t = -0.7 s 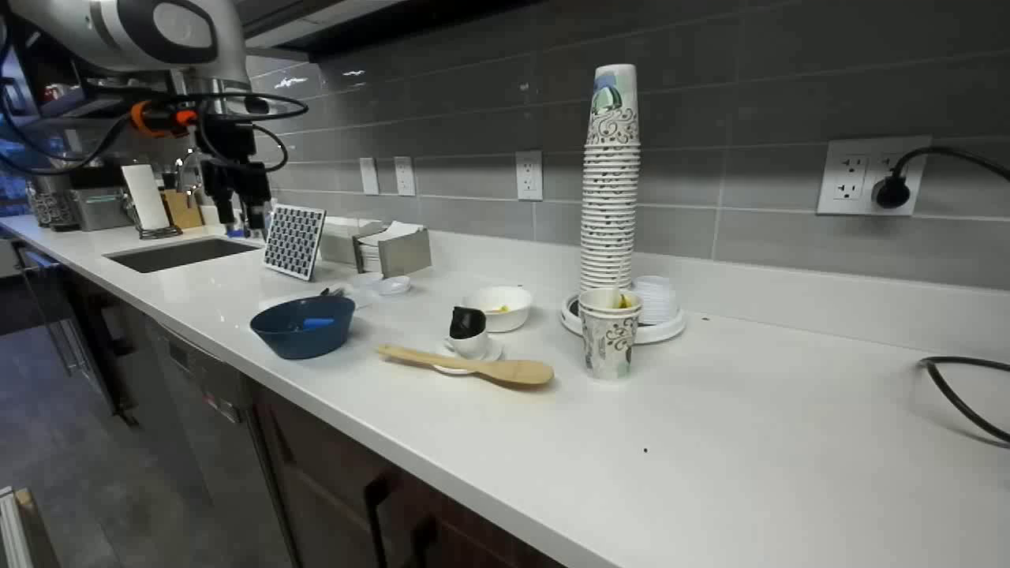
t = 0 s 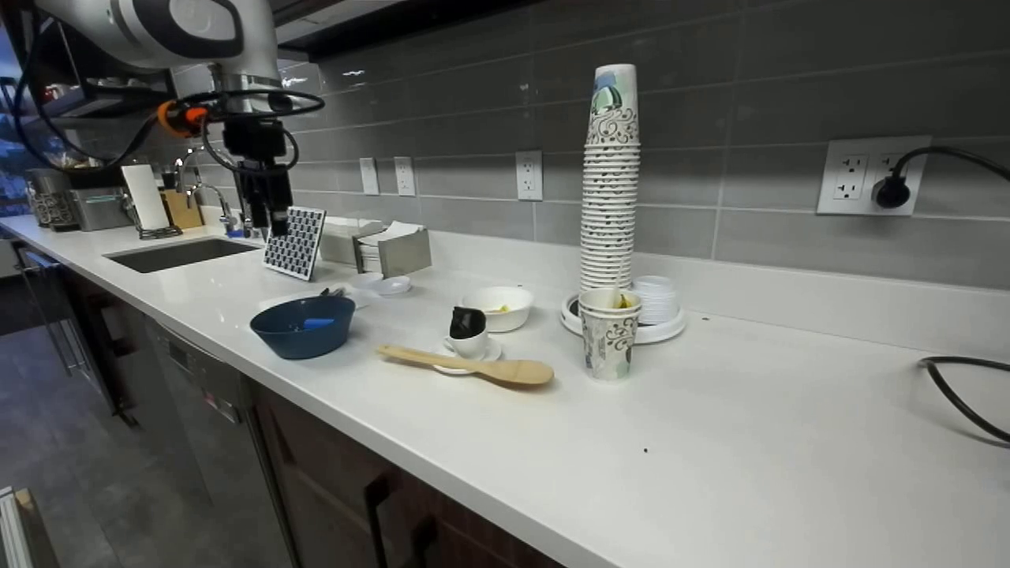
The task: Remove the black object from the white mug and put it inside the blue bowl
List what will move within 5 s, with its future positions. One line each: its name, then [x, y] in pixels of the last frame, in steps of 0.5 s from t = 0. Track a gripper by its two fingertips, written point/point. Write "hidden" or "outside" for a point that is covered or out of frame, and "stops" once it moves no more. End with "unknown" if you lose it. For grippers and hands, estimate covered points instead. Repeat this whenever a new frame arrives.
black object: [467, 323] [467, 323] [467, 323] [467, 323] [467, 323] [467, 323] [467, 323] [466, 312] [454, 295] [382, 271] [309, 246]
gripper: [282, 235]/[265, 228] [368, 247]/[360, 240] [378, 245]/[370, 237] [433, 298]/[422, 282] [464, 321]/[452, 302] [471, 323]/[457, 305] [473, 325]/[465, 315] [471, 316]/[468, 312] [464, 291]/[460, 288] [382, 232]/[376, 230] [315, 245]/[308, 242]

